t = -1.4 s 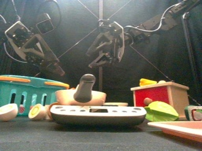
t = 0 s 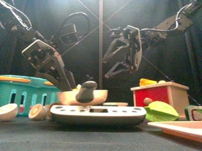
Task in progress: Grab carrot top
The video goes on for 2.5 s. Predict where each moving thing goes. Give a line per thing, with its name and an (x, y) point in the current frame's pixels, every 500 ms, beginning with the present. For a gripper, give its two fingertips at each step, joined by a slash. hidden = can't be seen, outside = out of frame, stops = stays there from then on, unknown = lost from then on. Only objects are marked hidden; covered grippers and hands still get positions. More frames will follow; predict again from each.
peach toy pan with gray handle: (83, 96) (82, 95) (84, 97) (85, 96) (85, 97) (87, 98)
left gripper: (71, 96)/(76, 93) (72, 98)/(78, 93) (73, 97)/(78, 94) (73, 98)/(76, 95) (72, 99)/(75, 96) (74, 99)/(77, 96)
right gripper: (103, 61)/(105, 77) (104, 64)/(107, 78) (105, 65)/(107, 80) (105, 66)/(108, 81) (106, 67)/(109, 82) (106, 69)/(110, 83)

